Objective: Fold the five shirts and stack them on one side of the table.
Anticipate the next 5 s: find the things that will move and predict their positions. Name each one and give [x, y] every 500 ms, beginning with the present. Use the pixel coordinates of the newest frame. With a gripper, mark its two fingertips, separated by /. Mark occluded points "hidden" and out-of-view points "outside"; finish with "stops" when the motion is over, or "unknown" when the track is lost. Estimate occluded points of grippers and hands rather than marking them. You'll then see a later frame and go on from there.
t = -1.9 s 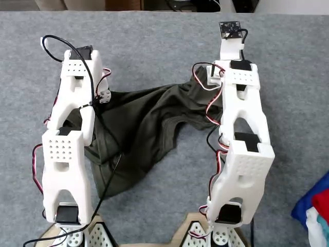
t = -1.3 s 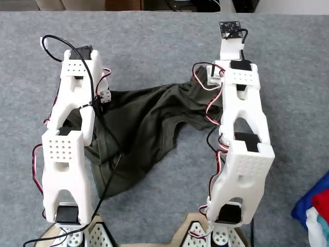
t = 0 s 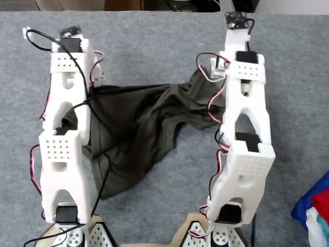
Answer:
dark olive green T-shirt: [139, 126] [132, 120] [125, 114] [123, 114] [123, 112] [125, 109] [129, 108] [130, 113] stops
left gripper: [89, 93]/[93, 92] [75, 76]/[79, 74] [61, 59]/[65, 56] [59, 55]/[63, 52] stops
right gripper: [221, 89]/[237, 91] [199, 87]/[216, 86] [178, 85]/[194, 82] [168, 95]/[181, 91] [174, 96]/[180, 94] [184, 85]/[189, 84] [198, 80]/[204, 79] [201, 90]/[211, 89] [200, 89]/[212, 87] [198, 88]/[214, 86] [194, 96]/[203, 95]

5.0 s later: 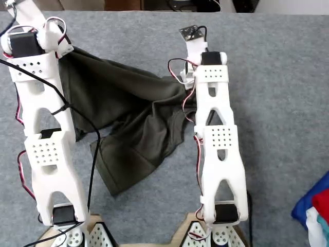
dark olive green T-shirt: [129, 113] [129, 112] [135, 100] [147, 86] [177, 122] [173, 132] [158, 117] [156, 126] [155, 130] stops
left gripper: [61, 56]/[65, 53] [61, 56]/[65, 53] [53, 46]/[57, 44] [22, 34]/[26, 30] [0, 79]/[0, 72] [3, 97]/[5, 90] [34, 70]/[38, 66] [61, 80]/[65, 77] [64, 81]/[76, 73] [65, 76]/[82, 62] [71, 79]/[86, 67]
right gripper: [194, 96]/[203, 95] [198, 84]/[203, 83] [218, 45]/[223, 45] [257, 15]/[264, 15] [310, 67]/[319, 68] [302, 55]/[309, 56] [241, 30]/[247, 30] [215, 50]/[220, 50] [208, 63]/[212, 63] stops

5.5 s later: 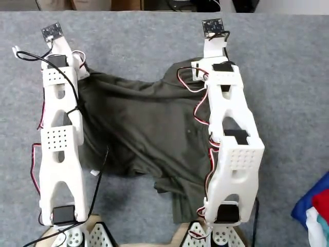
dark olive green T-shirt: [154, 131] [154, 132] [154, 133] [154, 123] [154, 110] [151, 89] [151, 97] [155, 123] [155, 132] [154, 138] [154, 138]
left gripper: [78, 85]/[86, 78] [77, 89]/[82, 86] [76, 98]/[80, 96] [69, 81]/[73, 79] [61, 58]/[65, 55] [37, 32]/[42, 29] [35, 55]/[41, 51] [59, 106]/[64, 102] [68, 129]/[78, 123] [65, 145]/[84, 135] [64, 137]/[84, 123]
right gripper: [207, 65]/[211, 65] [207, 65]/[211, 65] [207, 65]/[211, 65] [214, 41]/[218, 41] [222, 12]/[227, 12] [243, 4]/[249, 4] [244, 22]/[251, 22] [225, 62]/[230, 62] [212, 82]/[216, 82] [203, 93]/[207, 93] [203, 93]/[207, 93]

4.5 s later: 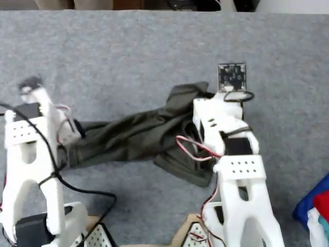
left gripper: [65, 145]/[84, 135] [64, 137]/[84, 123] [81, 148]/[92, 142] [85, 148]/[89, 145] [83, 144]/[87, 141] [79, 129]/[83, 126] [83, 144]/[87, 141] [84, 154]/[94, 149] [78, 145]/[100, 134] [73, 145]/[92, 135] [79, 156]/[88, 151]

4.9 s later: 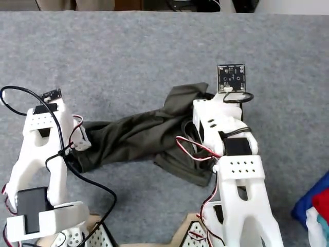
dark olive green T-shirt: [154, 138] [153, 138] [152, 137] [150, 114] [154, 96] [158, 78] [150, 103] [141, 94] [136, 89] [133, 72] [137, 90]
left gripper: [79, 156]/[89, 151] [80, 153]/[84, 150] [78, 140]/[82, 137] [58, 85]/[62, 81] [29, 62]/[32, 57] [0, 39]/[2, 33] [0, 75]/[0, 68] [32, 43]/[37, 40] [43, 32]/[48, 29] [45, 14]/[50, 11] [53, 54]/[58, 51]
right gripper: [202, 94]/[207, 94] [202, 94]/[207, 94] [202, 94]/[207, 94] [209, 60]/[214, 60] [253, 30]/[262, 30] [297, 0]/[309, 0] [289, 0]/[303, 0] [215, 0]/[222, 0] [198, 2]/[203, 0] outside [206, 22]/[211, 21]

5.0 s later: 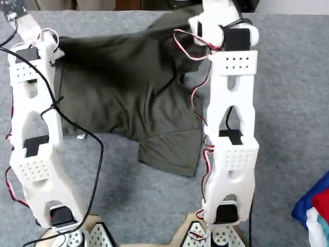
dark olive green T-shirt: [137, 90] [139, 100] [140, 110] [140, 117] [138, 119] [135, 121] [135, 122] [136, 123] [136, 124] [135, 132] [136, 133]
left gripper: [53, 54]/[58, 51] [51, 74]/[55, 72] [48, 95]/[52, 92] [47, 109]/[53, 105] [49, 112]/[59, 108] [50, 116]/[66, 110] [49, 106]/[67, 99] [48, 93]/[68, 84] [51, 93]/[71, 83] [51, 94]/[71, 84] [51, 103]/[70, 94]
right gripper: [206, 22]/[211, 21] [209, 55]/[213, 53] [212, 87]/[216, 85] [212, 116]/[216, 113] [207, 138]/[211, 135] [202, 161]/[207, 157] [198, 159]/[212, 147] [195, 151]/[218, 128] [179, 139]/[237, 87] [162, 164]/[200, 131] [150, 172]/[173, 147]

